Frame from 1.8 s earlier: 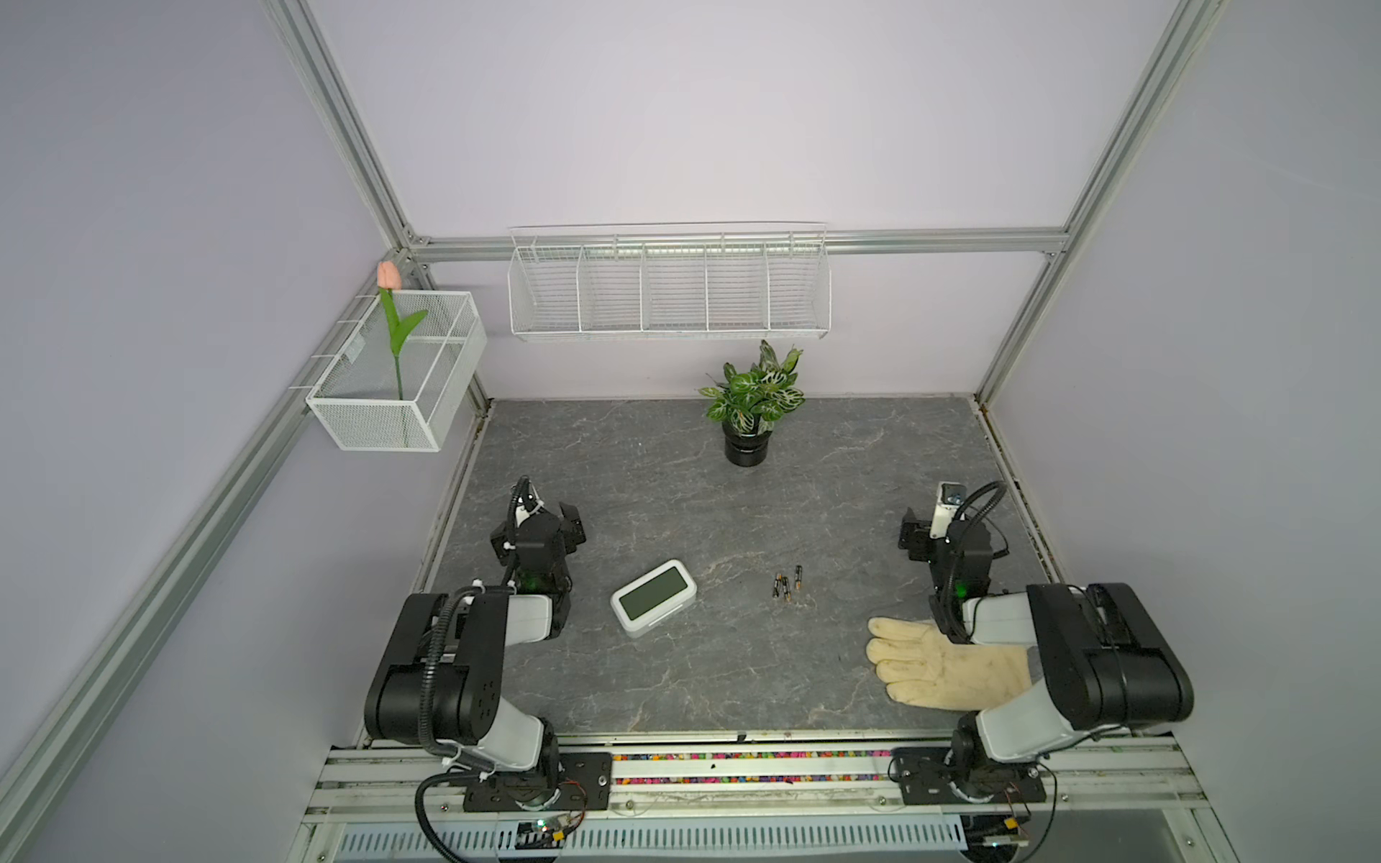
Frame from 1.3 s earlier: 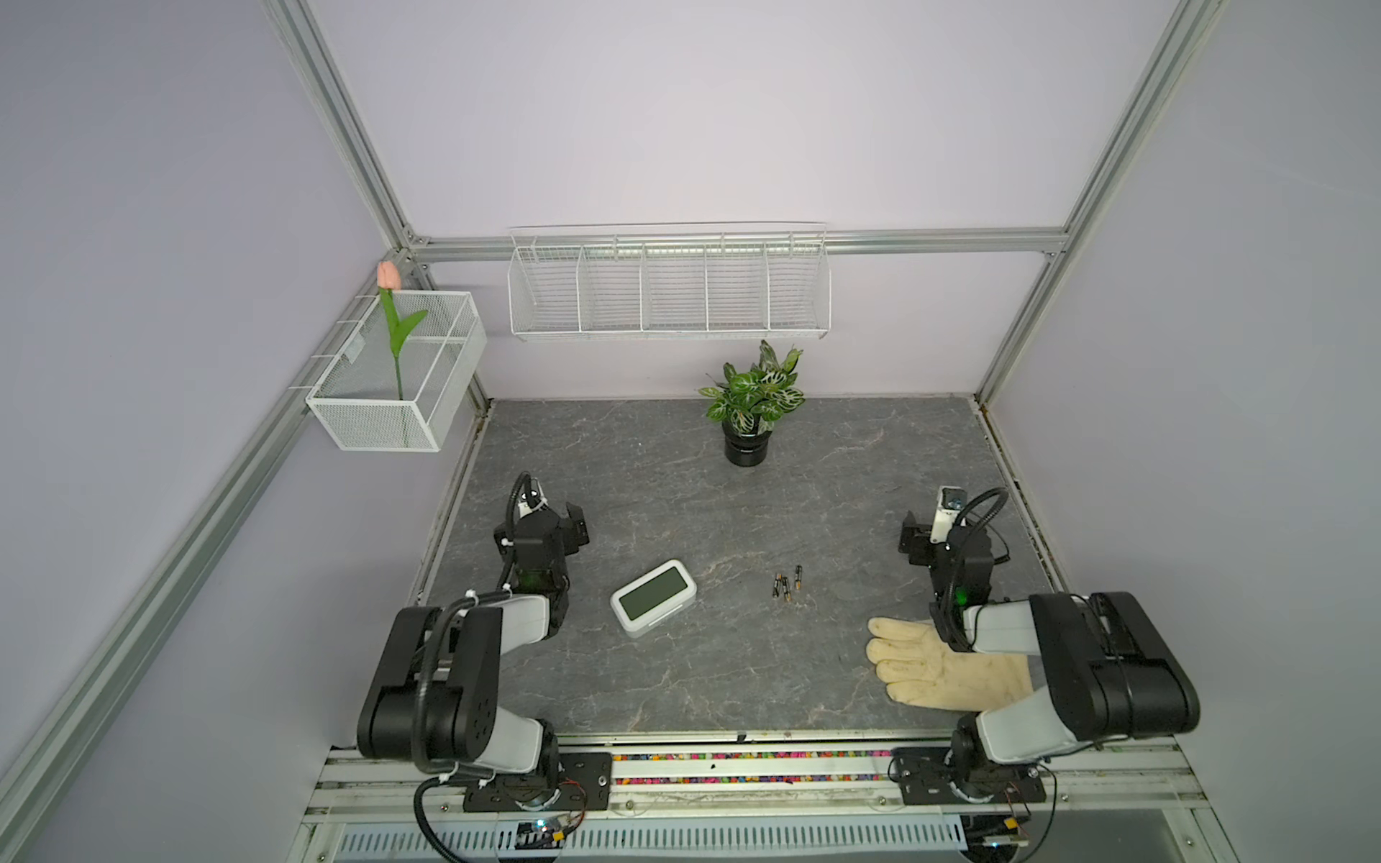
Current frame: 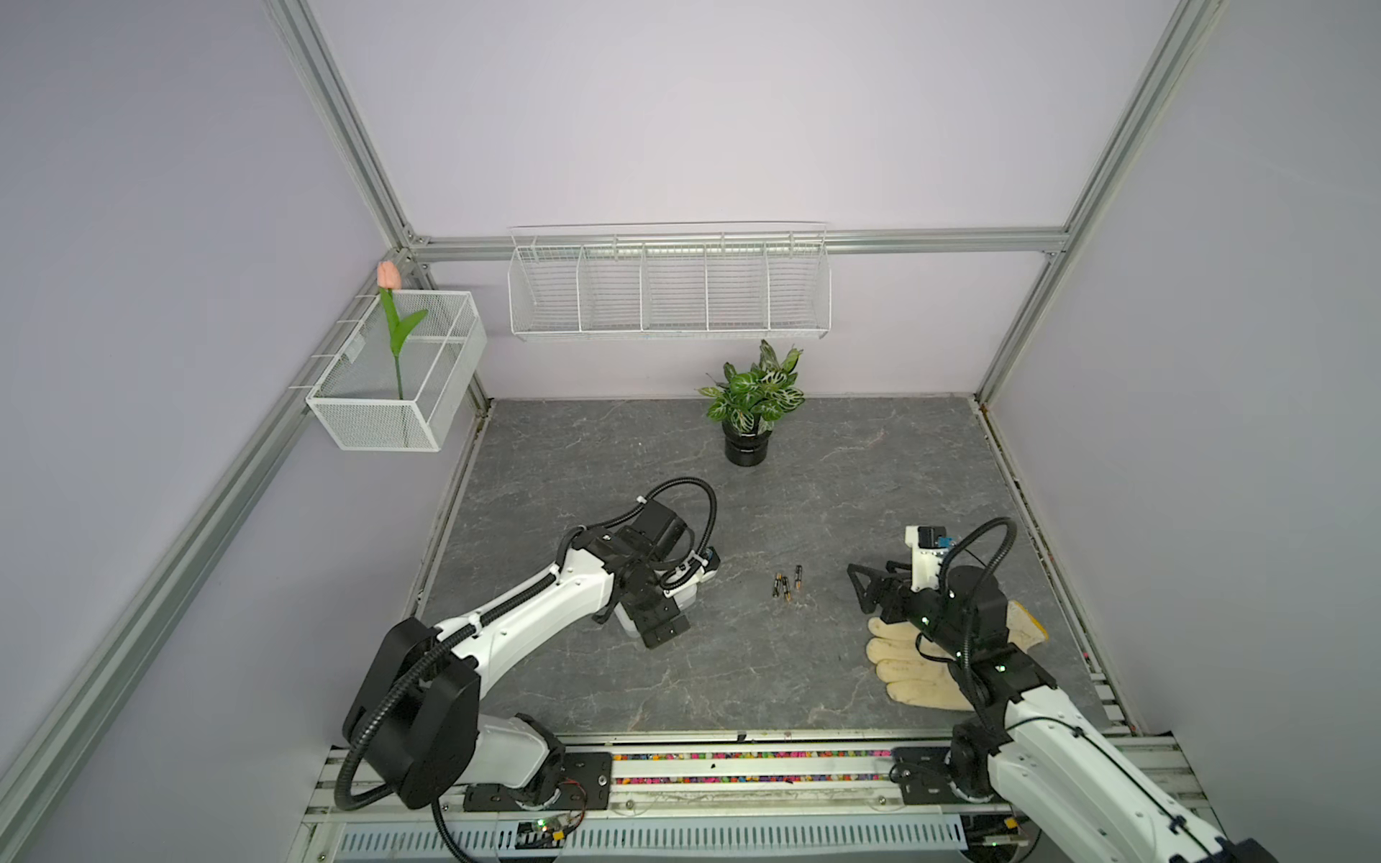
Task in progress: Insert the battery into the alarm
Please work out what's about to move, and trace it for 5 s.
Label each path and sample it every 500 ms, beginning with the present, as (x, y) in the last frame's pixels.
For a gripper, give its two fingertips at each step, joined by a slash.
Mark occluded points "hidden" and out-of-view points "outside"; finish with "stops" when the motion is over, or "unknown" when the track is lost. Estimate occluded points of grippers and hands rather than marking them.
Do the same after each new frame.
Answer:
white digital alarm clock: (654, 598) (654, 598) (654, 598) (654, 598) (654, 598) (655, 597) (668, 584) (709, 565) (727, 565) (734, 567) (742, 580)
robot's left gripper: (654, 581)/(676, 633) (653, 567)/(675, 609) (648, 540)/(678, 587) (640, 557)/(670, 601) (645, 567)/(675, 606) (649, 570)/(675, 604) (657, 563)/(685, 595) (698, 544)/(732, 568) (713, 547)/(746, 569) (725, 549)/(757, 572) (702, 534)/(748, 564)
robot's right gripper: (852, 565)/(888, 562) (847, 569)/(882, 566) (846, 568)/(881, 565) (841, 570)/(876, 567) (840, 570)/(875, 567) (840, 570)/(875, 567) (840, 567)/(874, 566) (768, 559)/(803, 558) (739, 545)/(777, 548) (738, 536)/(763, 540) (746, 540)/(765, 545)

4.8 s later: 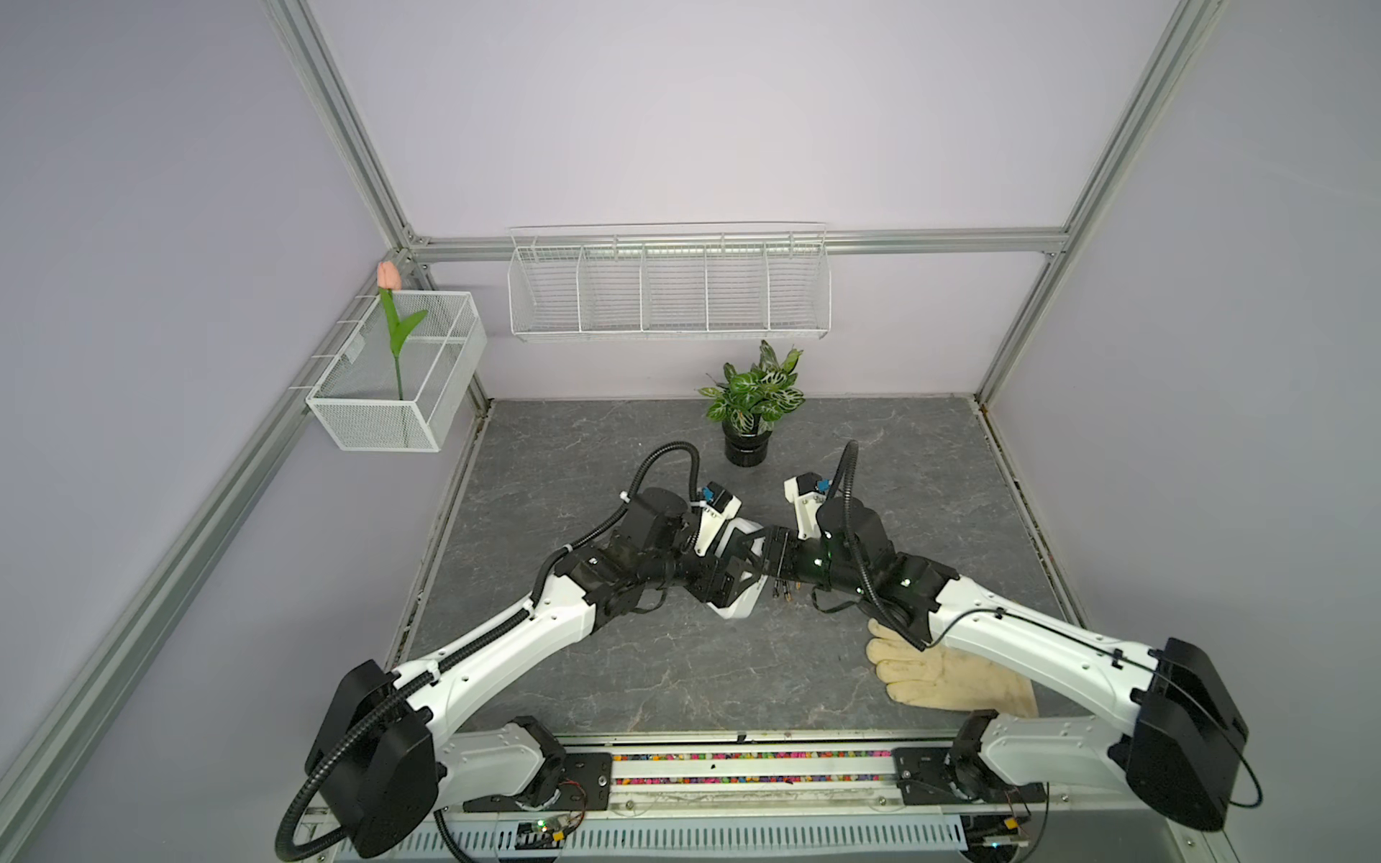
white digital alarm clock: (736, 567) (755, 606) (755, 635) (749, 647) (746, 650) (744, 647) (744, 647) (744, 647) (744, 647) (741, 641) (736, 595)
robot's left gripper: (722, 547)/(758, 573) (614, 522)/(674, 529) (582, 554)/(641, 551) (573, 555)/(633, 549) (586, 561)/(644, 557) (648, 566)/(700, 563) (712, 611)/(772, 620) (723, 634)/(773, 647) (731, 638)/(769, 650) (731, 640)/(759, 649) (715, 587)/(743, 586)
robot's right gripper: (741, 537)/(759, 541) (749, 575)/(773, 580) (744, 607)/(771, 614) (734, 609)/(761, 616) (726, 609)/(765, 620) (757, 566)/(803, 574) (837, 599)/(880, 609) (842, 597)/(883, 609) (840, 596)/(880, 609) (839, 596)/(880, 608) (815, 566)/(854, 574)

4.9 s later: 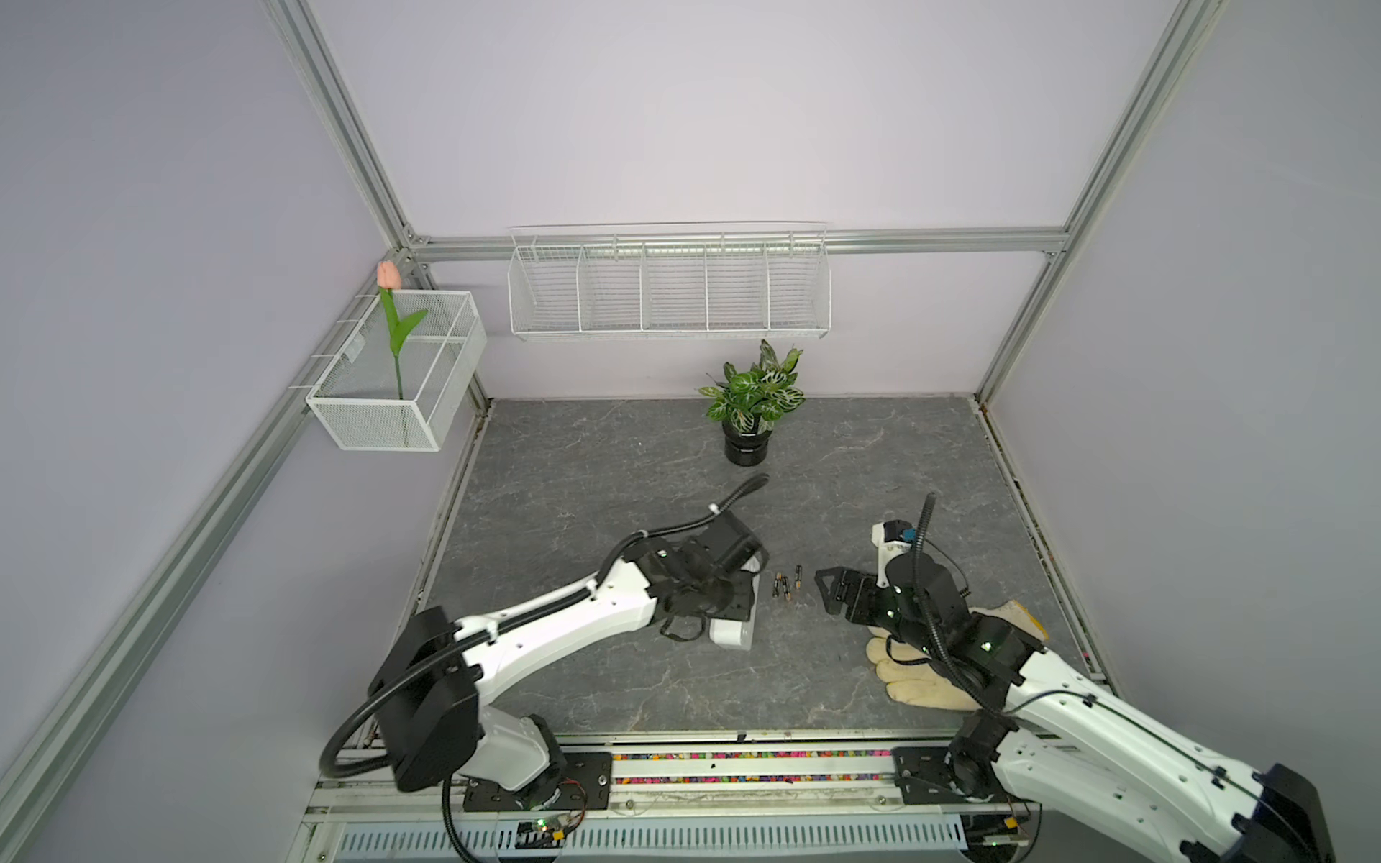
white digital alarm clock: (736, 602) (740, 550) (750, 545) (756, 542) stops
white battery cover: hidden (757, 546) (768, 541) (773, 538) (773, 537) (773, 536) (773, 529) (774, 523) (779, 526) stops
robot's left gripper: (723, 599)/(752, 601) (728, 552)/(746, 545) (743, 545)/(756, 539) stops
robot's right gripper: (820, 572)/(862, 580) (789, 539)/(808, 549) (778, 533)/(785, 541) (778, 528)/(783, 534) (774, 529)/(779, 534) (774, 526)/(779, 529) (773, 523)/(778, 528) (776, 511)/(780, 514) (780, 518)/(783, 520) stops

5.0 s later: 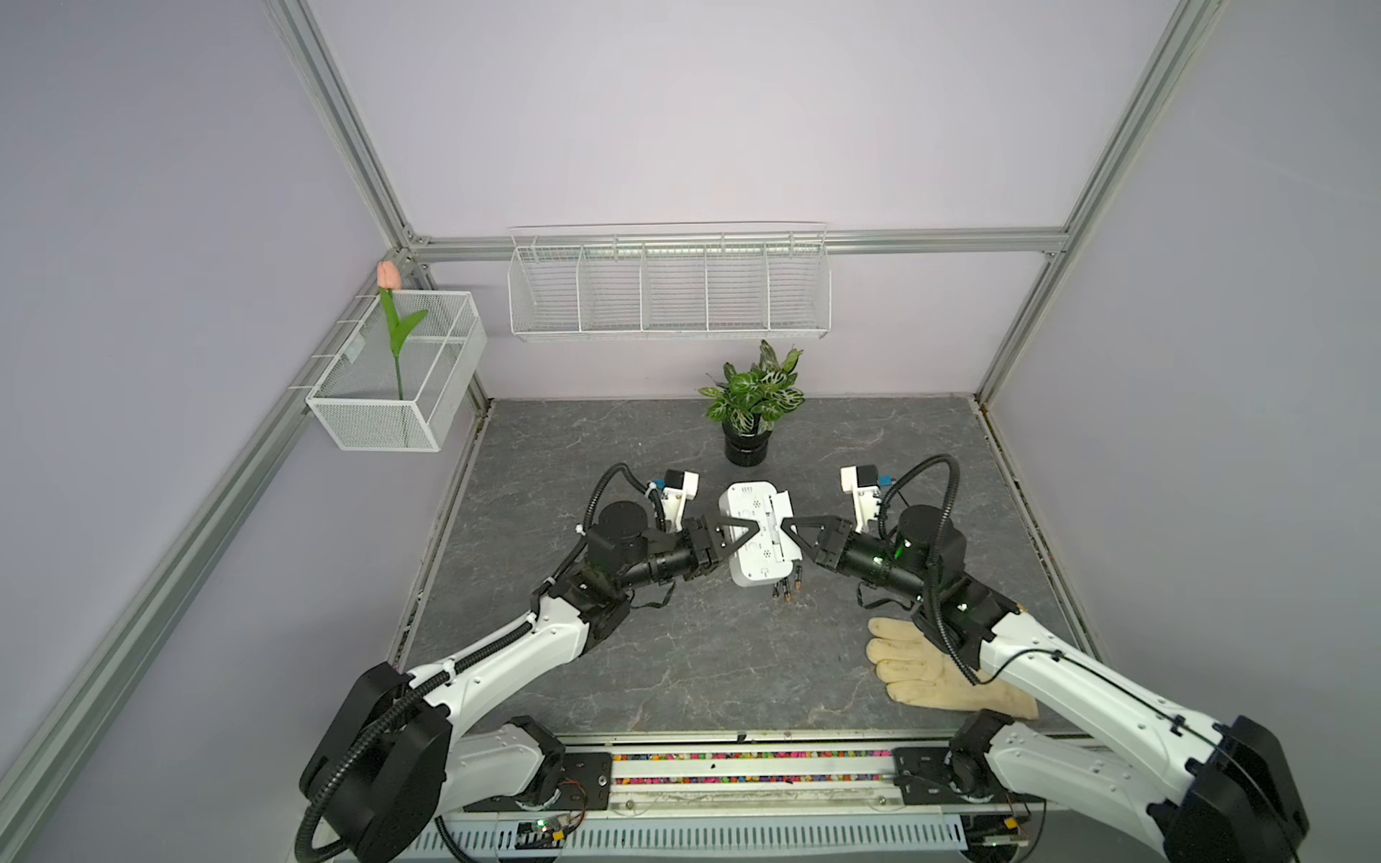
white digital alarm clock: (760, 535) (747, 562) (724, 610) (719, 615) stops
white battery cover: (788, 529) (790, 544) (820, 576) (839, 645) (837, 689) (831, 699) stops
robot's left gripper: (748, 538)/(757, 529) (738, 564)/(751, 556) (711, 613)/(728, 605) (707, 619)/(724, 610) (708, 617)/(724, 607) (708, 618)/(724, 609) (708, 619)/(725, 610) (713, 617)/(730, 608) (698, 628)/(724, 614) (675, 628)/(709, 612) (663, 619)/(697, 604)
robot's right gripper: (786, 522)/(788, 523) (791, 533)/(792, 533) (821, 566)/(823, 566) (836, 648)/(837, 648) (829, 685)/(832, 687) (827, 693)/(833, 697) (835, 685)/(850, 691) (824, 627)/(844, 633) (809, 586)/(829, 591) (797, 571)/(812, 574) (791, 562)/(804, 564)

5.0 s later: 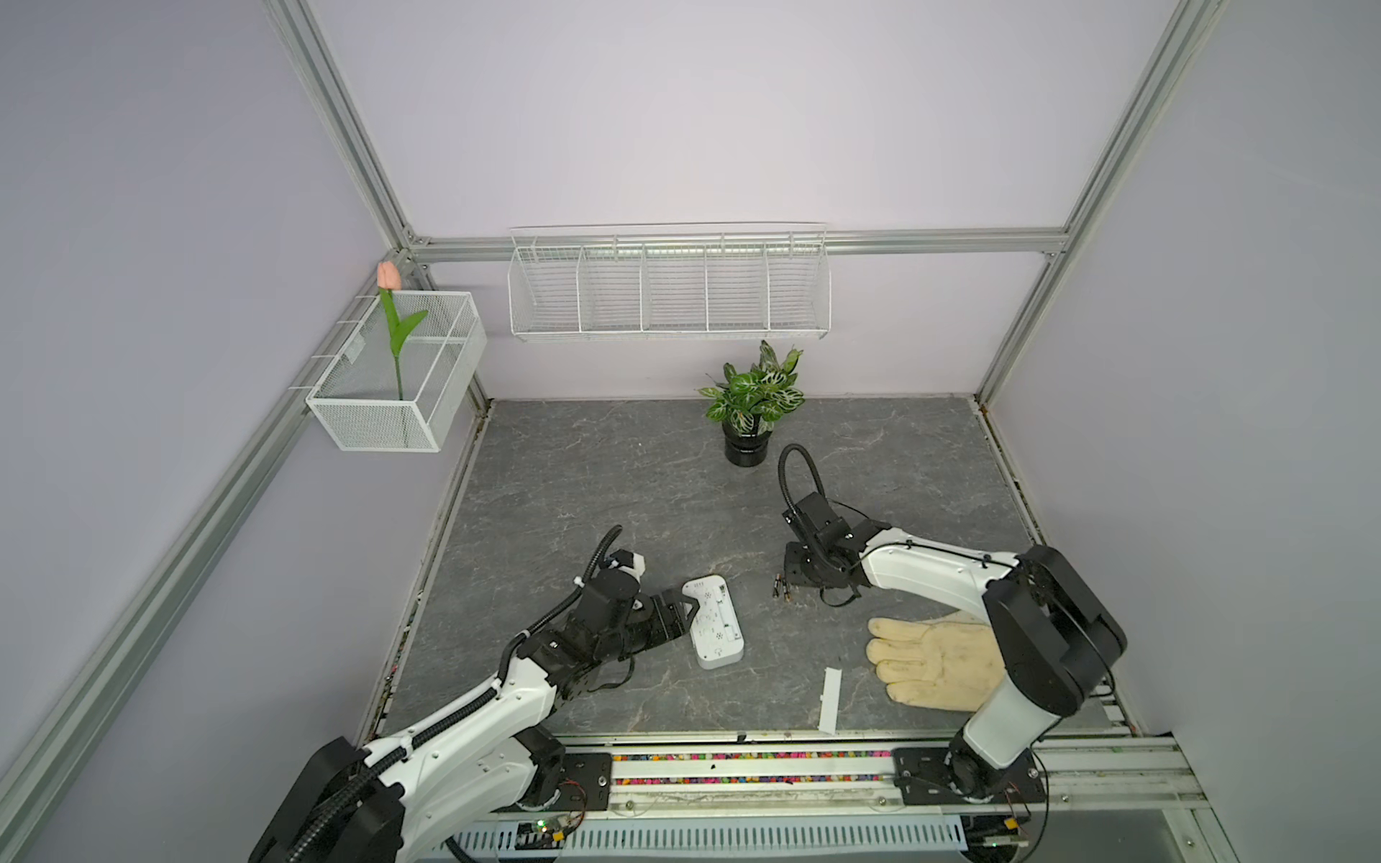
small dark battery: hidden hidden hidden hidden hidden hidden (784, 544) (764, 569) (741, 609) (729, 606) hidden
robot's left gripper: (663, 619)/(697, 604) (664, 622)/(697, 607) (664, 623)/(697, 608) (664, 624)/(697, 609) (664, 624)/(697, 609) (674, 584)/(706, 575) (669, 570)/(698, 564) (658, 594)/(687, 582) (669, 620)/(696, 607) stops
robot's right gripper: (791, 562)/(804, 564) (791, 565)/(799, 566) (791, 567)/(800, 568) (795, 576)/(804, 576) (796, 574)/(801, 574) (789, 547)/(792, 544) (794, 553)/(797, 549) (762, 554)/(766, 552) (739, 617)/(743, 616) (727, 614)/(731, 613) (728, 611)/(733, 611)

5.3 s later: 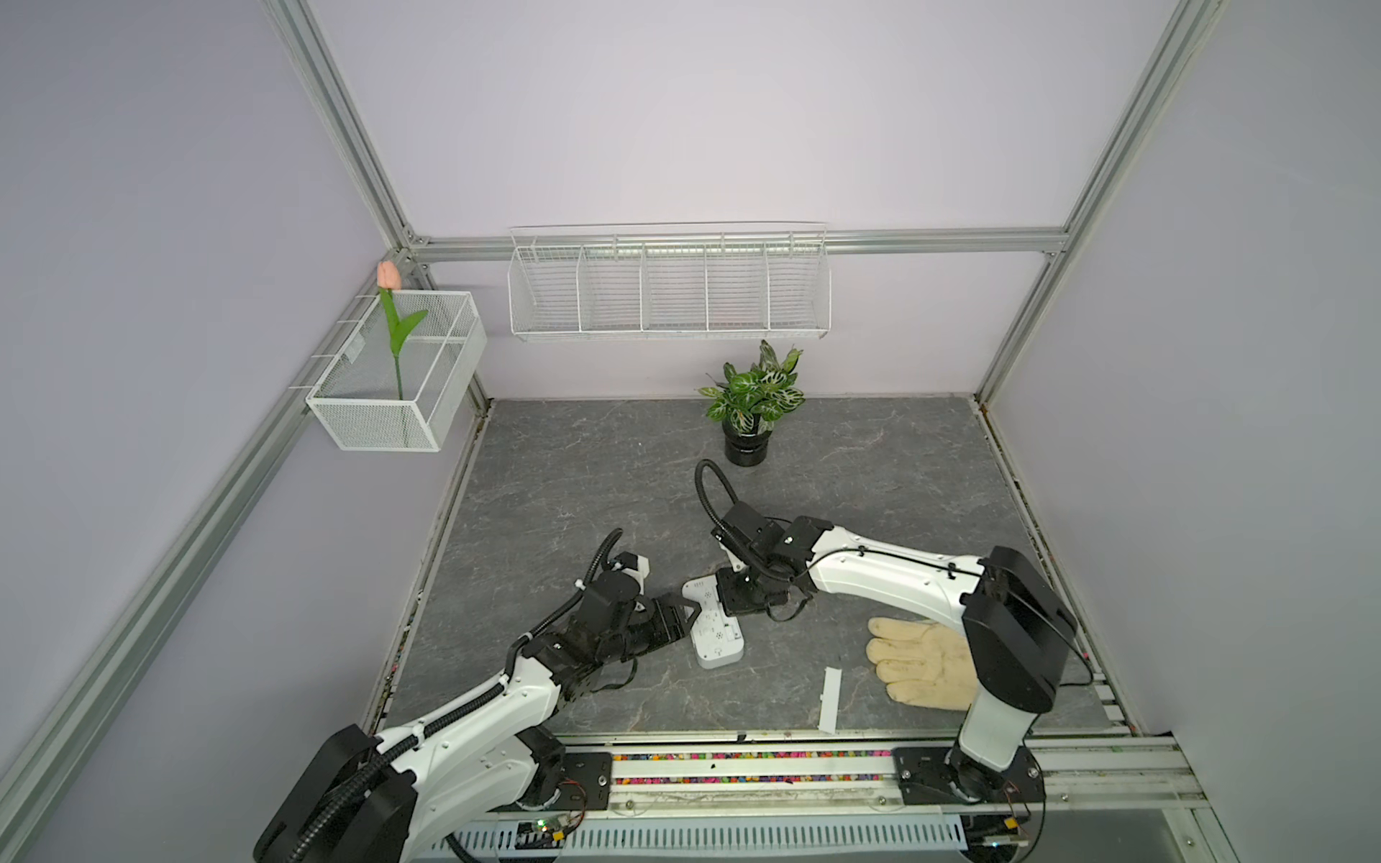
robot's right gripper: (722, 601)/(728, 601) (724, 606)/(731, 605) (722, 608)/(730, 606) (721, 606)/(731, 604) (719, 606)/(733, 603) (728, 604)/(749, 598) (723, 594)/(743, 589) (720, 592)/(737, 588) (720, 595)/(735, 592) (722, 589)/(742, 585) (733, 629)/(749, 624)

